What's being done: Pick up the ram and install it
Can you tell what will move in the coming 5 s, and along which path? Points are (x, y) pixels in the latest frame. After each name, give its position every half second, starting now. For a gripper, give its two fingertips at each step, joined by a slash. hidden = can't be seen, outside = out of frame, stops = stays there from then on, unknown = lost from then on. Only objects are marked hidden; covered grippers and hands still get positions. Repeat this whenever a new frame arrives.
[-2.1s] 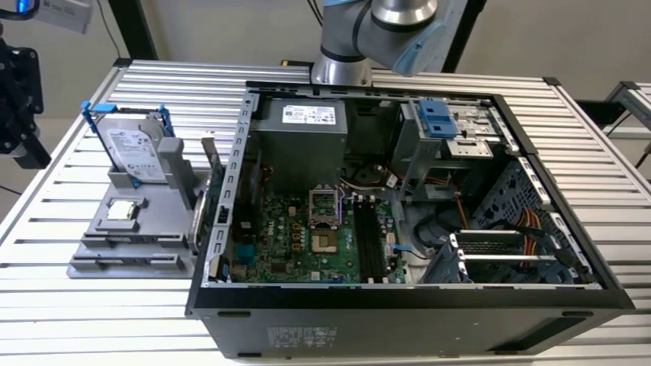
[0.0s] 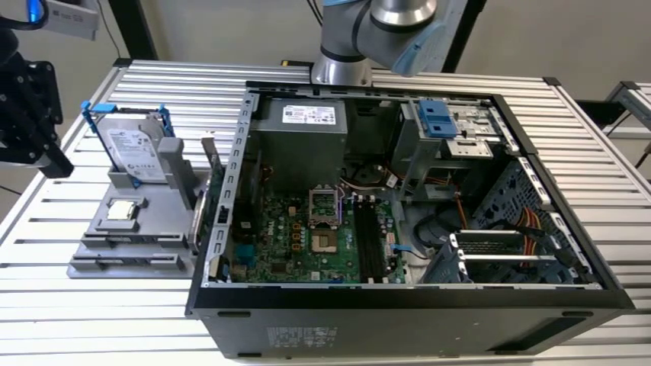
gripper: (62, 172)/(62, 172) (65, 174)/(65, 174) (68, 176)/(68, 176) (70, 178)/(70, 178) (73, 180)/(73, 180) (75, 181)/(75, 181) (77, 183)/(77, 183) (78, 185)/(78, 185) (79, 186)/(79, 186) (74, 187)/(74, 187) (75, 190)/(75, 190)

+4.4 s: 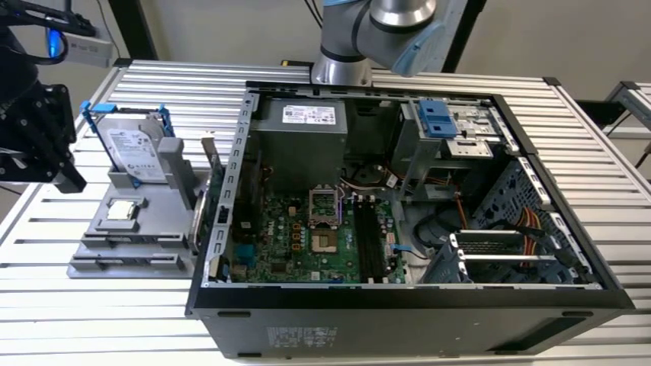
gripper: (75, 187)/(75, 187) (75, 189)/(75, 189) (77, 192)/(77, 192) (78, 194)/(78, 194) (80, 196)/(80, 196) (81, 198)/(81, 198) (83, 201)/(83, 201) (84, 203)/(84, 203) (86, 205)/(86, 205) (87, 208)/(87, 208) (89, 210)/(89, 210)

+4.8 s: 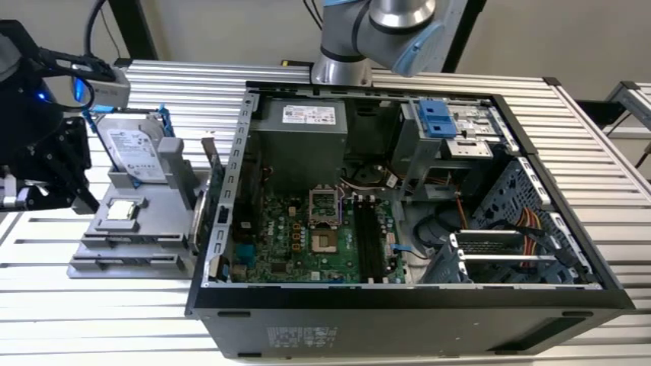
gripper: (88, 209)/(88, 209) (90, 211)/(90, 211) (91, 213)/(91, 213) (92, 215)/(92, 215) (94, 217)/(94, 217) (95, 218)/(95, 218) stops

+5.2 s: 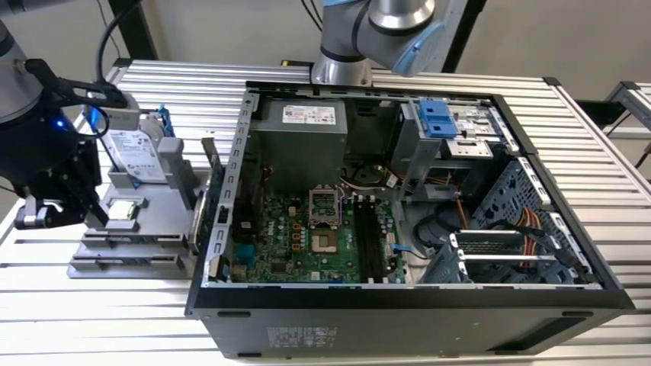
gripper: (98, 223)/(98, 223) (99, 224)/(99, 224) (99, 224)/(99, 224) (99, 225)/(99, 225) (99, 226)/(99, 226) (99, 227)/(99, 227) (99, 227)/(99, 227) (106, 194)/(82, 252) stops

